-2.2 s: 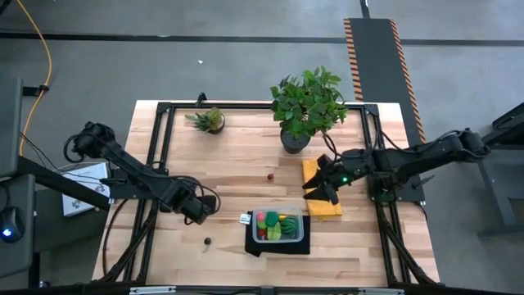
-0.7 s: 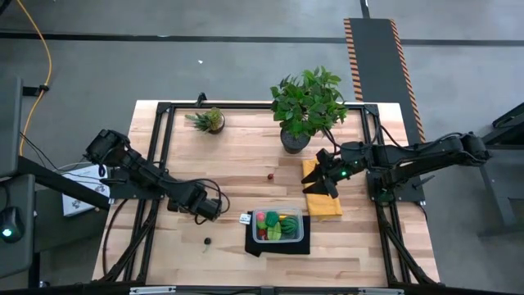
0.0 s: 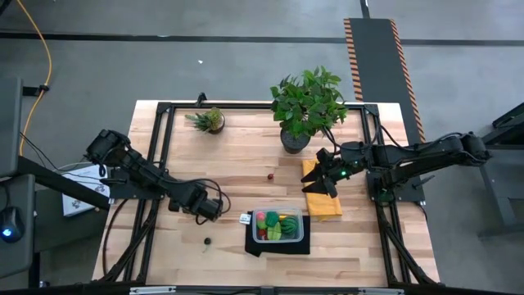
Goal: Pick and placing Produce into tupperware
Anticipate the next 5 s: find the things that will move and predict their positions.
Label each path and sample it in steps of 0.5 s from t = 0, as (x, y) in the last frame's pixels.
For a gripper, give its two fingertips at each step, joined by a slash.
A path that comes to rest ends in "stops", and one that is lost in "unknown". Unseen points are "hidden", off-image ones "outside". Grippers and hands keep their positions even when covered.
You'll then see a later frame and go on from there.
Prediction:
robot's left gripper: (197, 210)/(203, 210) (204, 210)/(208, 211) (203, 208)/(205, 208) (201, 206)/(208, 208) (201, 206)/(210, 208) (204, 204)/(212, 205) (204, 205)/(210, 207) stops

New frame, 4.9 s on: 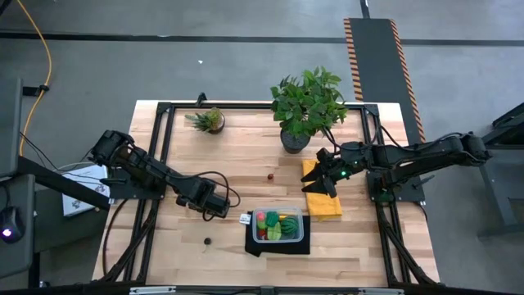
robot's left gripper: (204, 207)/(211, 209) (205, 207)/(210, 209) (205, 207)/(210, 209) (205, 207)/(210, 209) (205, 207)/(210, 209) (205, 207)/(210, 209) (205, 207)/(210, 209) (205, 207)/(210, 209) (205, 208)/(210, 209) (210, 207)/(215, 209) (218, 203)/(222, 205)

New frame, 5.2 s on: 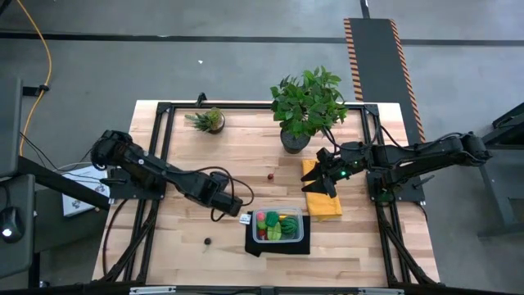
red toy strawberry: hidden hidden (259, 198) (269, 211) (273, 222) (272, 225) (272, 226) hidden hidden (261, 236) (261, 236)
robot's left gripper: (221, 199)/(225, 201) (241, 187)/(245, 191) (264, 195)/(266, 200) (273, 211)/(274, 216) (277, 221)/(278, 226) (275, 223)/(276, 229) (274, 224)/(275, 230) (274, 222)/(276, 231) (265, 223)/(266, 226) (240, 218)/(241, 220) (206, 216)/(206, 217)

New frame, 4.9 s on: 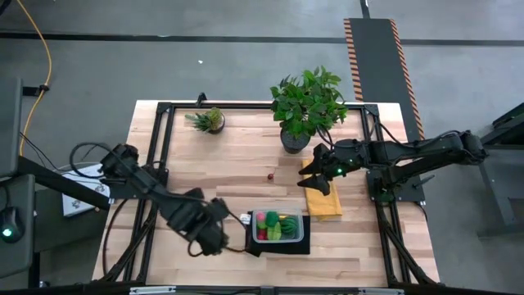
robot's left gripper: (210, 219)/(211, 220) (182, 211)/(183, 211) (173, 220)/(175, 221) (180, 237)/(189, 238) (198, 240)/(203, 240) (205, 235)/(210, 235) (204, 239)/(209, 239) (208, 241)/(212, 241) (208, 241)/(213, 241) (202, 234)/(207, 235) (204, 240)/(209, 240)

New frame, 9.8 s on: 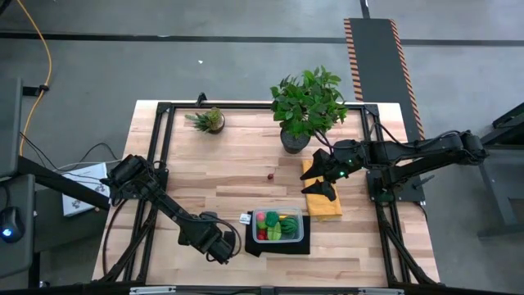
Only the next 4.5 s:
robot's left gripper: (207, 241)/(213, 241) (207, 241)/(213, 242) (207, 241)/(214, 242) (208, 241)/(214, 242) (208, 242)/(214, 242) (208, 242)/(214, 242) (210, 238)/(216, 239) (223, 226)/(229, 228) (250, 213)/(256, 216) (276, 216)/(280, 221)

